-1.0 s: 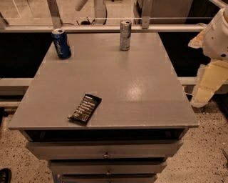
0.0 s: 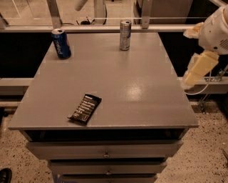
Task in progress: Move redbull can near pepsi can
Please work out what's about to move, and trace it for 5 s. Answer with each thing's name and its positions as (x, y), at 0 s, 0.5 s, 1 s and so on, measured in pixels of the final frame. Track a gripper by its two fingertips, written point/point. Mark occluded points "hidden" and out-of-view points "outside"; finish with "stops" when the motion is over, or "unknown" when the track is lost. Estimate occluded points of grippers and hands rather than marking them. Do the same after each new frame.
silver Red Bull can: (125, 35) (125, 35) (125, 35) (125, 35) (125, 35) (125, 35) (125, 35) (125, 34) (127, 33) (117, 30) (107, 28)
robot gripper: (185, 87)/(185, 34) (172, 77)/(177, 28) (159, 67)/(168, 21) (146, 60)/(160, 20) (129, 59)/(151, 31) (123, 52)/(148, 30) (118, 46)/(145, 28) (119, 39)/(141, 26) (121, 31)/(130, 25) (111, 28)/(120, 22) (101, 26)/(110, 20)

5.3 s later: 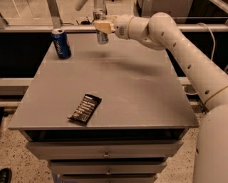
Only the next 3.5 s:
silver Red Bull can: (101, 26) (92, 31) (83, 35) (77, 38) (71, 40) (68, 45) (71, 46) (70, 47)
robot gripper: (95, 24)/(104, 18) (85, 28)/(94, 22) (76, 33)/(85, 26) (69, 36)/(79, 29) (63, 39)/(73, 32) (57, 43)/(71, 33) (53, 52)/(82, 31) (58, 53)/(87, 31)

